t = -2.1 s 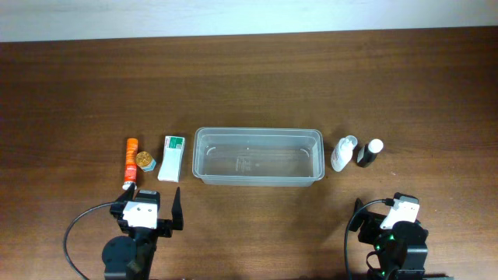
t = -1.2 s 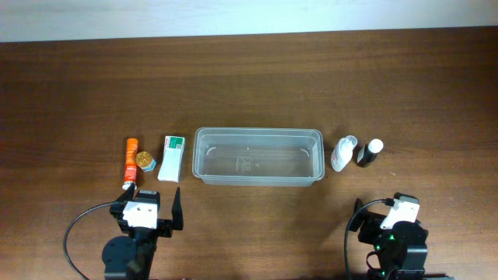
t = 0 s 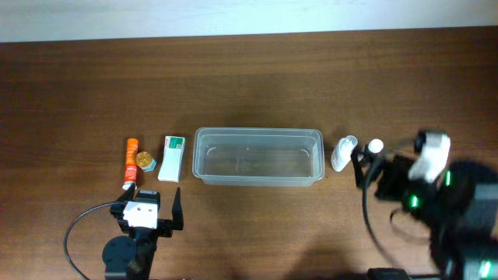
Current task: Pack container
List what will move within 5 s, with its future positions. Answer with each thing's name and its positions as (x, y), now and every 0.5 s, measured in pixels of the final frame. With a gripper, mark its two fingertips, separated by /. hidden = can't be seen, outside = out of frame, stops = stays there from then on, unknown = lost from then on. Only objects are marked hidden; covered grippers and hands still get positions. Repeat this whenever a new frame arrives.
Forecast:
white spray bottle: (343, 153) (343, 153) (343, 153) (343, 153) (344, 148) (345, 143) (336, 128) (313, 149) (307, 153) stops
robot's right gripper: (355, 151)/(391, 157) (337, 130)/(372, 142) (331, 139)/(365, 143) (337, 143)/(352, 145) (338, 149)/(347, 150) (346, 142)/(352, 142) (338, 133)/(345, 135) (312, 152)/(318, 153) (304, 153)/(315, 156) (310, 139)/(330, 142) (372, 131)/(392, 138)

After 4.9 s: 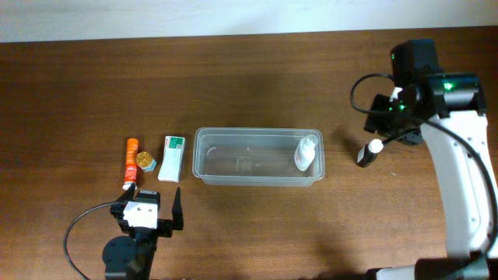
dark bottle with white cap: (370, 153) (370, 153) (370, 156) (358, 146) (314, 134) (285, 150) (282, 152) stops
robot's left gripper: (136, 185)/(177, 189) (136, 185)/(177, 189) (136, 185)/(177, 189) (136, 185)/(177, 189) (136, 185)/(177, 189) (136, 185)/(177, 189) (136, 185)/(177, 189) (136, 185)/(177, 189) (135, 182)/(177, 186) (130, 177)/(174, 182) (81, 139)/(133, 139)
robot's right gripper: (371, 125)/(393, 133) (365, 148)/(383, 155) (368, 151)/(374, 154) (370, 133)/(376, 134) (298, 128)/(304, 129) (283, 138)/(288, 138) (280, 138)/(295, 139) (280, 126)/(296, 126) (375, 80)/(416, 100) (404, 80)/(442, 106) (403, 79)/(442, 105)

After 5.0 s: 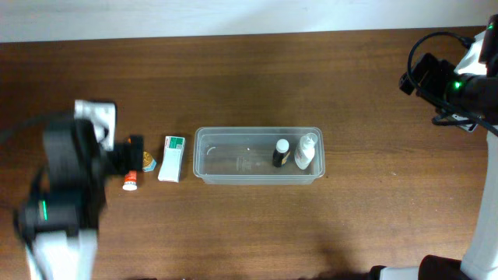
orange tube: (131, 164) (131, 164) (131, 164) (131, 164) (125, 166) (126, 143) (183, 105) (239, 136) (241, 147) (243, 150) (243, 143)
robot's left gripper: (81, 139)/(133, 139) (94, 133)/(137, 135) (97, 160)/(133, 156) (106, 164)/(137, 162) (120, 169)/(132, 168) (112, 144)/(119, 143) (194, 100)/(201, 105) (241, 135)/(243, 143) (243, 142)/(243, 149) (244, 131)/(245, 159) (224, 109)/(239, 144)

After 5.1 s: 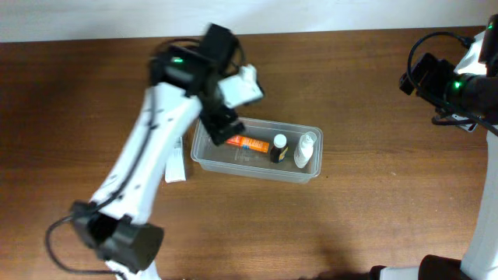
small jar with gold lid: hidden (155, 163) (155, 163) (154, 163) (151, 162) (167, 133) (198, 99) hidden (251, 153) (255, 156) (260, 159)
robot's left gripper: (214, 100)/(234, 136) (121, 123)/(157, 125) (140, 161)/(164, 158) (141, 168)/(164, 165) (147, 168)/(159, 166) (135, 128)/(150, 127) (216, 109)/(229, 117) (222, 144)/(234, 150) (235, 148)/(246, 155) (246, 148)/(261, 161) (232, 116)/(247, 127)

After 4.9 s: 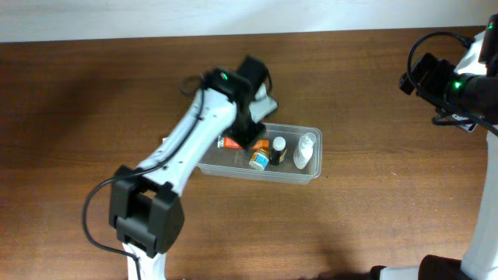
white and green box: (174, 159) (174, 159) (174, 159) (170, 153) (190, 146) (227, 142) (231, 149) (229, 153) stops
robot's left gripper: (240, 132)/(254, 143) (151, 105)/(175, 109) (163, 161)/(185, 160) (167, 165)/(180, 165) (154, 98)/(167, 100) (228, 127)/(234, 140) (224, 134)/(227, 151) (194, 85)/(212, 101) (56, 104)/(115, 103) (49, 123)/(110, 119) (49, 123)/(110, 119)
robot's right gripper: (403, 79)/(442, 105) (403, 79)/(442, 105) (403, 79)/(442, 105) (403, 79)/(442, 105) (403, 79)/(442, 105) (403, 79)/(442, 105) (403, 79)/(442, 105) (403, 79)/(442, 105) (403, 79)/(442, 105) (407, 85)/(450, 109) (422, 137)/(468, 158)

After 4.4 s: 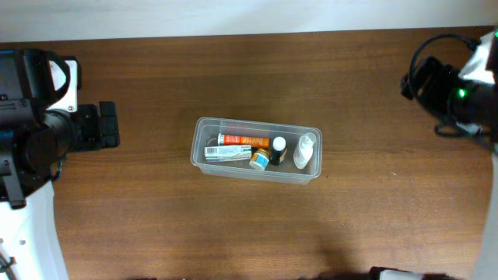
robot's left gripper: (49, 123)/(110, 119) (49, 123)/(110, 119) (49, 123)/(110, 119) (49, 123)/(110, 119) (49, 123)/(110, 119) (49, 123)/(110, 119) (34, 152)/(101, 144) (107, 173)/(154, 172) (128, 197)/(170, 198) (134, 199)/(175, 200) (134, 199)/(175, 200)
robot's right gripper: (405, 80)/(445, 106) (416, 131)/(462, 152) (396, 180)/(439, 196) (362, 196)/(397, 207) (357, 199)/(392, 209) stops

